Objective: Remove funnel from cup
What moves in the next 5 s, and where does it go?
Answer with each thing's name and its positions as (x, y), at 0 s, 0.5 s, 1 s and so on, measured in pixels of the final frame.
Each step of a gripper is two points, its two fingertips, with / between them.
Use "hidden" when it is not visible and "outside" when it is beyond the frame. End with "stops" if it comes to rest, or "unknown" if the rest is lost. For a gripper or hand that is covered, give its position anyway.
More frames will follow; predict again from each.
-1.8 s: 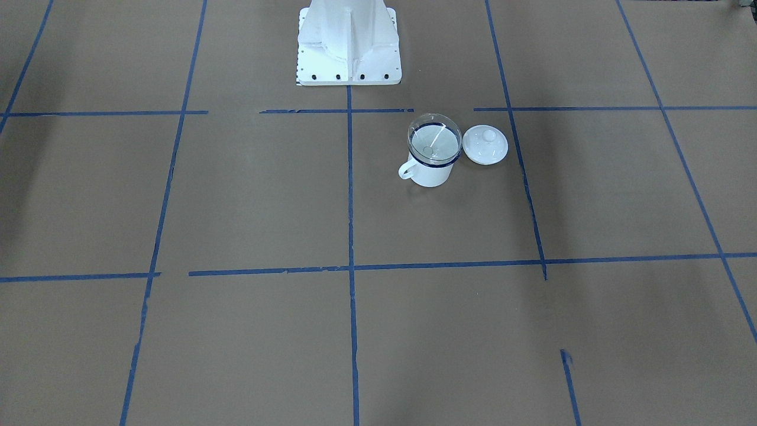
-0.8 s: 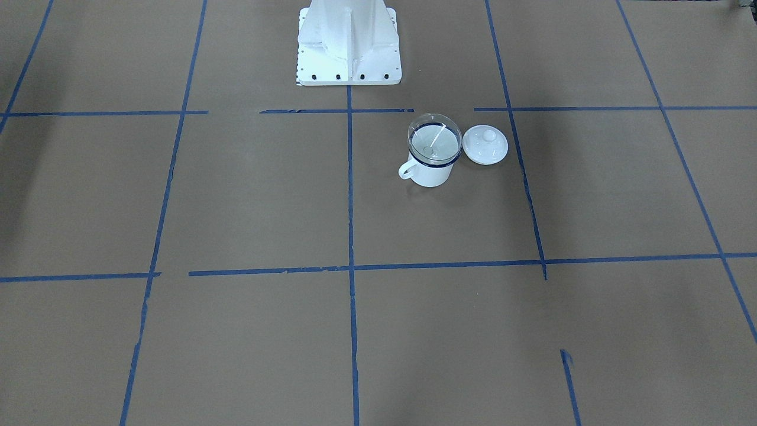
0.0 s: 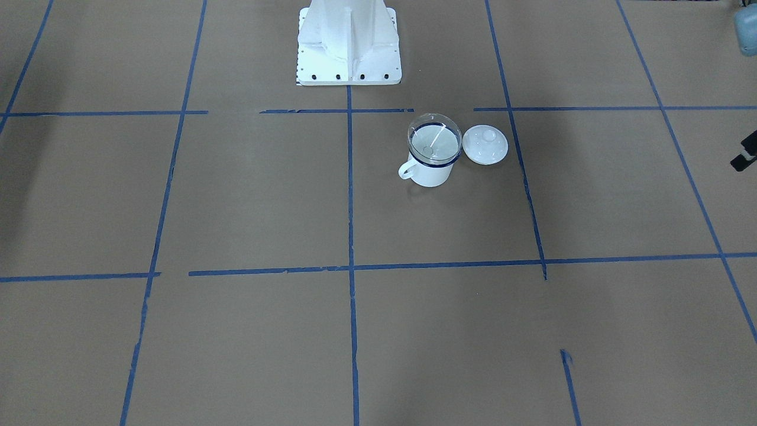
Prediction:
clear funnel: (434, 141) (434, 141) (434, 141) (434, 141) (434, 141) (434, 141) (434, 141) (440, 138) (449, 137) (463, 174) (474, 213)
robot's left gripper: outside/(736, 168) (678, 166)/(645, 174) (552, 153)/(518, 168) (480, 140)/(446, 157) (453, 144)/(421, 161) (436, 144)/(406, 161) (426, 147)/(406, 158) (414, 150)/(413, 151) (427, 139)/(425, 139) (448, 173)/(446, 174) (476, 256)/(475, 257)

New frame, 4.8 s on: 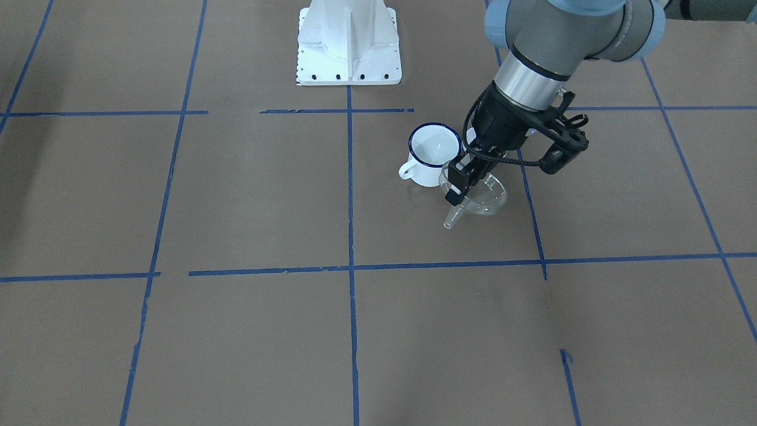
clear funnel: (472, 196) (478, 238) (483, 280) (484, 301) stops
robot's left gripper: (459, 219)/(458, 220) (494, 302)/(494, 303) (486, 311)/(486, 311) (482, 308)/(482, 308) (478, 305)/(478, 306) (480, 302)/(478, 309) (491, 248)/(481, 262) (526, 173)/(506, 190) (517, 138)/(497, 161) (507, 129)/(490, 154) (499, 130)/(483, 154)

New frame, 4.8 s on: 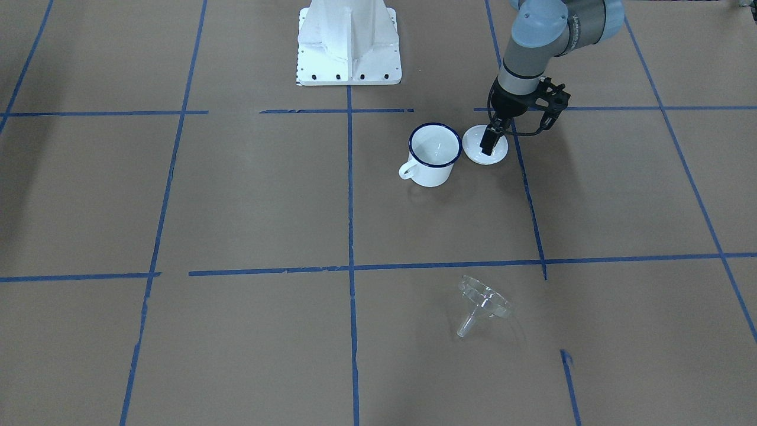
white round lid: (485, 144) (484, 145) (483, 146) (484, 141) (486, 130) (483, 121) (457, 124) (435, 127) (434, 131) (433, 135) (433, 138)
robot's left gripper: (502, 129)/(485, 154) (497, 131)/(483, 153) (493, 136)/(484, 150) (490, 136)/(484, 145) (512, 114)/(505, 124) (488, 109)/(481, 120) (457, 118)/(449, 130) (444, 115)/(435, 127) (441, 118)/(433, 130) stops

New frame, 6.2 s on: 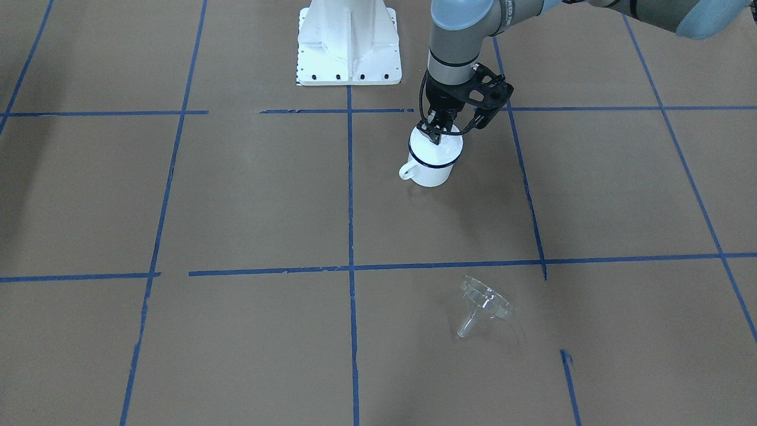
robot's left gripper: (446, 132)/(436, 143) (445, 132)/(435, 143) (444, 134)/(434, 145) (449, 132)/(434, 148) (475, 129)/(444, 153) (577, 158)/(536, 169) (742, 179)/(694, 179) outside outside outside outside

